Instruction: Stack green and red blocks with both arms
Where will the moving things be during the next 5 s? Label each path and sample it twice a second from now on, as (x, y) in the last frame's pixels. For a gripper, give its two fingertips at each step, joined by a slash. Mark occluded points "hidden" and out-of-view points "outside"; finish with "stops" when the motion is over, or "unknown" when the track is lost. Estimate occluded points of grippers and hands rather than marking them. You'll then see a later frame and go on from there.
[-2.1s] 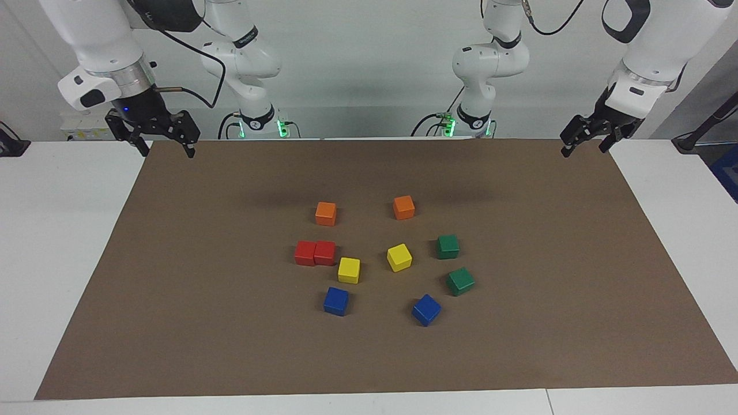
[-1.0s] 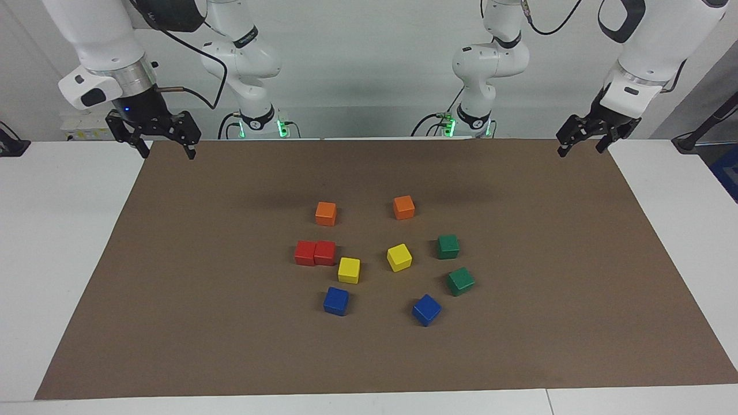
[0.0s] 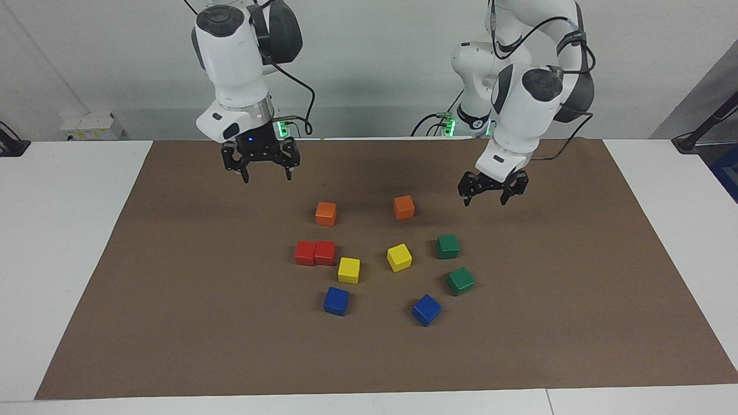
red block: (306, 252) (306, 252) (306, 252) (306, 252) (306, 252) (306, 252) (306, 252) (306, 252) (306, 252) (275, 251) (214, 249)
green block: (447, 247) (447, 247) (447, 247) (447, 247) (444, 248) (475, 244) (508, 239) (565, 232) (585, 233) (582, 238) (580, 239)
robot's left gripper: (466, 206)/(499, 205) (446, 228)/(477, 227) (430, 239)/(460, 238) (429, 242)/(459, 241) (430, 247)/(451, 246) (435, 248)/(453, 248) (491, 238)/(509, 235) (564, 228)/(582, 226) (569, 231)/(586, 229) (567, 237)/(585, 237) (567, 237)/(585, 238)
robot's right gripper: (251, 182)/(290, 179) (283, 212)/(313, 194) (291, 237)/(313, 215) (298, 251)/(318, 228) (295, 245)/(308, 220) (291, 244)/(304, 218) (294, 254)/(307, 228) (301, 265)/(313, 239) (302, 263)/(310, 245) (289, 263)/(298, 247) (181, 251)/(203, 243)

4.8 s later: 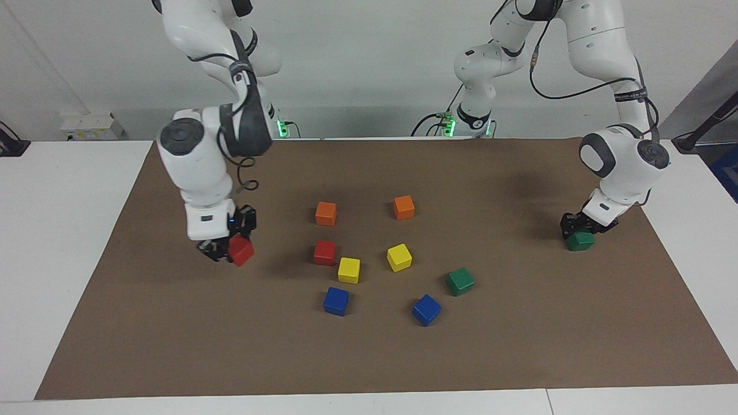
red block: (239, 250) (184, 247) (199, 255) stops
green block: (460, 281) (460, 281) (460, 281) (460, 281) (460, 281) (460, 281) (460, 281) (460, 281) (460, 281) (498, 262) (565, 236)
robot's left gripper: (567, 237)/(584, 238) (564, 235)/(593, 237) (576, 229)/(610, 232) (501, 245)/(530, 236) (465, 274)/(490, 258) (462, 291)/(485, 273) (455, 293)/(479, 277) (459, 295)/(477, 283) (459, 294)/(473, 284) (493, 277)/(509, 269) (562, 242)/(581, 241)
robot's right gripper: (228, 259)/(245, 245) (175, 249)/(197, 246) (192, 257)/(212, 256) (195, 257)/(214, 257) (194, 258)/(213, 258) (195, 260)/(214, 259) (189, 259)/(219, 256) (189, 235)/(225, 233) (265, 221)/(301, 224) (289, 235)/(323, 237) (305, 241)/(338, 244)

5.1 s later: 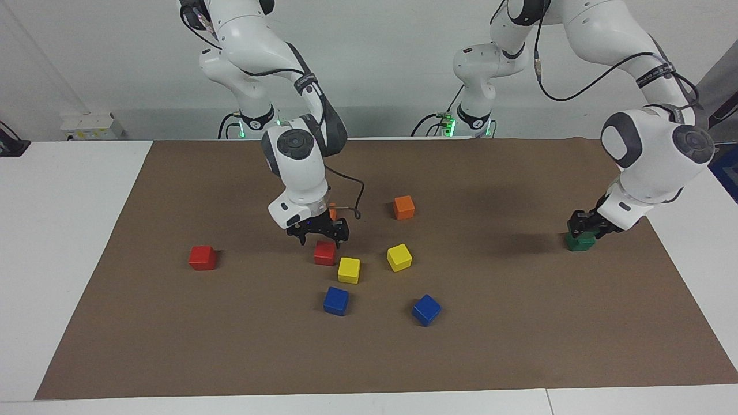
red block: (325, 252) (325, 252) (325, 252) (318, 252) (276, 251) (193, 251) (182, 250) (189, 248) (195, 249) stops
robot's left gripper: (577, 235)/(597, 235) (582, 234)/(600, 235) (588, 235)/(606, 235) (584, 236)/(602, 236) (584, 238)/(602, 238) (581, 237)/(608, 237) (585, 232)/(618, 234) (594, 214)/(629, 215) (584, 179)/(620, 178) (572, 156)/(607, 155) (564, 156)/(601, 155)
robot's right gripper: (305, 243)/(337, 247) (305, 245)/(336, 248) (307, 249)/(338, 252) (309, 251)/(334, 254) (273, 248)/(293, 248) (175, 252)/(197, 250) (173, 254)/(194, 252) (179, 249)/(200, 247) (186, 251)/(206, 250) (186, 252)/(206, 250) (177, 250)/(212, 248)

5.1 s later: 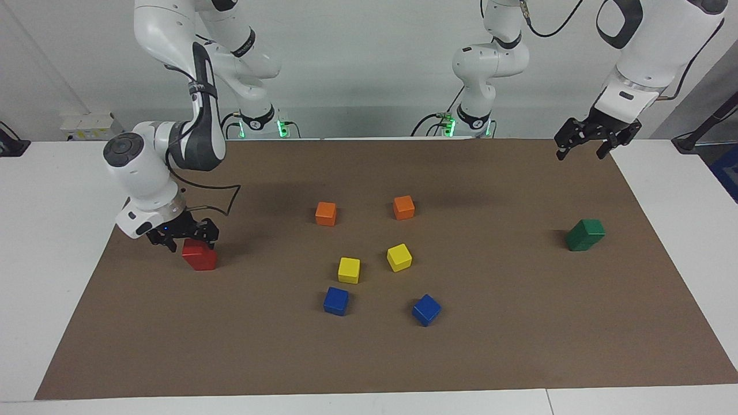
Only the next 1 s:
robot's right gripper: (176, 250)/(211, 247) (171, 217)/(210, 214) (171, 148)/(215, 147)

